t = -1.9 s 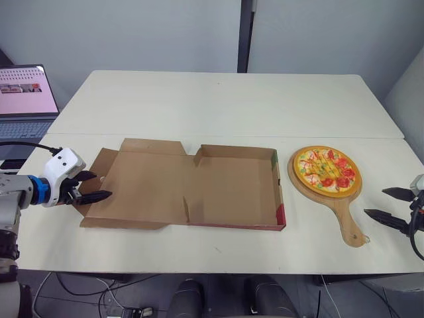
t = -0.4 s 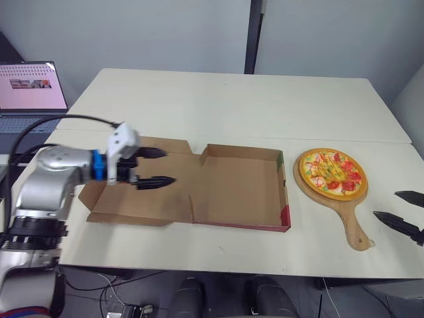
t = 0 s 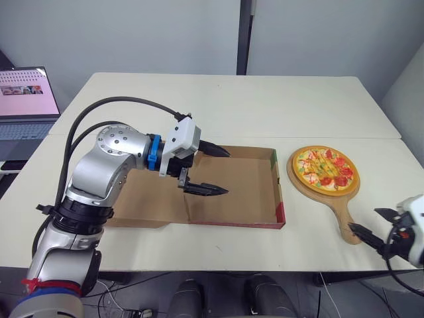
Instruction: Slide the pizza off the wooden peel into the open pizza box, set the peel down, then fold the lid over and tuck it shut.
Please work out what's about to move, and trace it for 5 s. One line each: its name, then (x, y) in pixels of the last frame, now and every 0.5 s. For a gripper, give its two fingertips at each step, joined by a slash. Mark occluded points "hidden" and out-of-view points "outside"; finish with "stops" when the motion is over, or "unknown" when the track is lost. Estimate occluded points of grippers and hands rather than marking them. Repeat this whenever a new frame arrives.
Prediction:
round pizza: (326, 171) (327, 171) (321, 169) (327, 137) (291, 139) (251, 157) (254, 157) (242, 178) (239, 181) stops
wooden pizza peel: (328, 185) (328, 185) (323, 182) (329, 150) (298, 145) (266, 152) (275, 144) (287, 138) (324, 148) (352, 170) (346, 183)
left gripper: (231, 156)/(229, 191) (240, 158)/(237, 195) (236, 161)/(235, 197) (211, 150)/(216, 184) (189, 150)/(195, 182) (174, 154)/(179, 186) (175, 157)/(179, 190) (181, 154)/(186, 187) (204, 142)/(208, 176) (227, 135)/(230, 171) (229, 139)/(231, 175)
right gripper: (374, 209)/(348, 224) (351, 204)/(325, 215) (344, 206)/(331, 210) (357, 175)/(343, 181) (335, 163)/(324, 174) (308, 160)/(301, 174) (315, 152)/(307, 165) (326, 150)/(318, 162) (356, 170)/(345, 178) (377, 197)/(364, 201) (374, 215)/(359, 216)

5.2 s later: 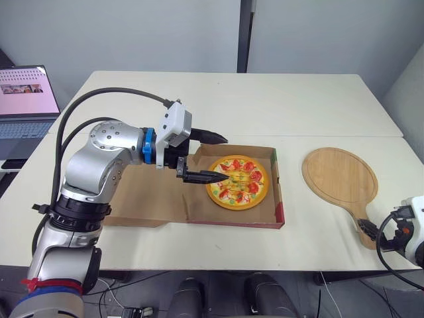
round pizza: (238, 182) (238, 182) (238, 182) (238, 182) (238, 182) (237, 183) (232, 182) (227, 186) (221, 198) (216, 201) (217, 201)
cardboard pizza box: (183, 185) (183, 185) (183, 185) (183, 185) (182, 184) (177, 181) (168, 172) (173, 164) (192, 159) (207, 157) (210, 156)
left gripper: (229, 141)/(230, 177) (159, 166)/(159, 186) (89, 191)/(89, 195) (105, 200)/(101, 219) (112, 208)/(110, 217) (111, 209)/(111, 214) (103, 189)/(102, 193) (107, 164)/(106, 168) (134, 130)/(132, 133) (160, 117)/(159, 120) (166, 114)/(165, 117)
right gripper: (372, 220)/(357, 221) (309, 181)/(301, 200) (245, 142)/(244, 179) (236, 148)/(239, 187) (237, 148)/(240, 186) (241, 139)/(240, 176) (266, 137)/(262, 148) (264, 156)/(262, 159) (264, 183)/(263, 185) (261, 186)/(259, 190) (270, 125)/(263, 135)

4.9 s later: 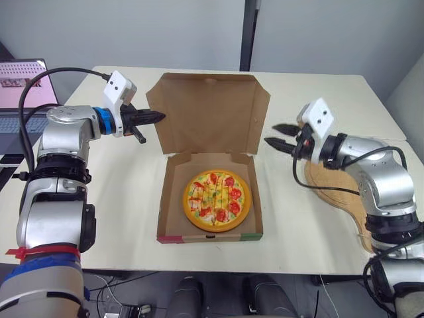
round pizza: (217, 201) (218, 200) (220, 199) (226, 197) (227, 196) (225, 197) (225, 199) (224, 200) (226, 201) (230, 203) (232, 203)
cardboard pizza box: (210, 156) (211, 156) (215, 154) (226, 149) (228, 158) (226, 161) (224, 167) (222, 184) (223, 192) (227, 194) (229, 195)
left gripper: (166, 115)/(164, 117) (169, 114)/(168, 116) (176, 110)/(175, 112) (192, 100)/(191, 103) (192, 111)/(190, 114) (186, 116)/(185, 119) (180, 125)/(179, 127) (174, 147)/(173, 150) (172, 157)/(172, 161) (175, 159)/(175, 163) (178, 159)/(178, 163)
right gripper: (272, 127)/(264, 138) (266, 117)/(262, 123) (265, 107)/(265, 110) (279, 103)/(279, 107) (280, 115)/(279, 119) (278, 121)/(277, 124) (274, 131)/(274, 134) (273, 157)/(272, 160) (287, 172)/(278, 180) (310, 180)/(289, 194) (305, 143)/(299, 148)

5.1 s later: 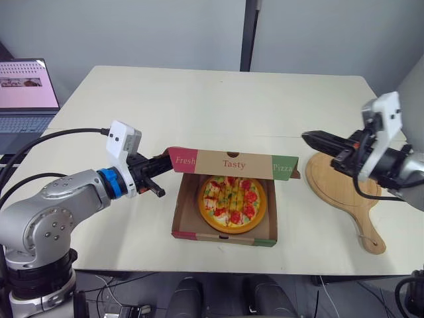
cardboard pizza box: (230, 195) (231, 197) (229, 198) (229, 199) (228, 200) (225, 200) stops
left gripper: (178, 159)/(178, 163) (162, 161)/(167, 168) (161, 152)/(169, 160) (203, 153)/(204, 156) (210, 179)/(210, 182) (212, 184)/(212, 186) (216, 188)/(215, 191) (217, 192)/(216, 194) (219, 195)/(217, 197) (218, 203)/(216, 206) (217, 205)/(216, 207)
right gripper: (303, 133)/(301, 136) (272, 150)/(271, 153) (263, 163)/(262, 166) (268, 177)/(267, 180) (291, 193)/(290, 196) (281, 203)/(280, 206) (285, 208)/(284, 213) (285, 207)/(283, 220) (263, 208)/(262, 233) (263, 208)/(257, 232) (275, 203)/(270, 226)

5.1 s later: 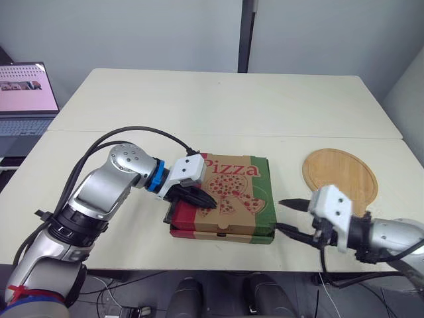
left gripper: (217, 205)/(216, 207) (218, 203)/(217, 206) (218, 203)/(217, 206) (213, 199)/(212, 202) (195, 197)/(193, 199) (168, 205)/(166, 207) (200, 182)/(199, 185) (214, 193)/(213, 196) (216, 197)/(215, 200) (218, 203)/(217, 206) (218, 203)/(217, 206)
right gripper: (278, 202)/(273, 225) (276, 220)/(277, 224) (274, 212)/(274, 215) (268, 203)/(268, 206) (244, 214)/(244, 216) (243, 215)/(243, 217) (244, 214)/(244, 217) (248, 223)/(248, 225) (246, 230)/(247, 233) (245, 227)/(245, 231) (243, 227)/(243, 231)

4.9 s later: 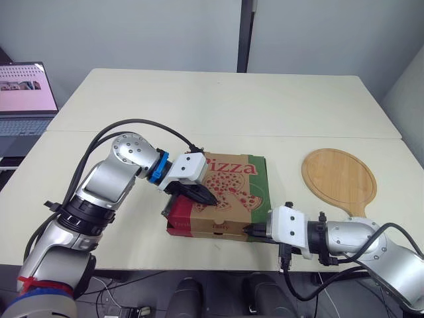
left gripper: (218, 203)/(217, 205) (218, 206)/(217, 208) (218, 206)/(216, 208) (213, 204)/(212, 206) (170, 190)/(169, 193) (178, 203)/(177, 206) (184, 202)/(183, 205) (190, 200)/(189, 203) (190, 193)/(188, 196) (186, 183)/(184, 186) (184, 177)/(182, 180)
right gripper: (243, 228)/(244, 231) (240, 224)/(240, 227) (244, 219)/(244, 222) (249, 215)/(249, 218) (248, 217)/(248, 221) (246, 218)/(246, 221) (245, 219)/(245, 221) (244, 219)/(244, 222) (252, 211)/(252, 214) (264, 200)/(264, 202) (271, 193)/(271, 196)

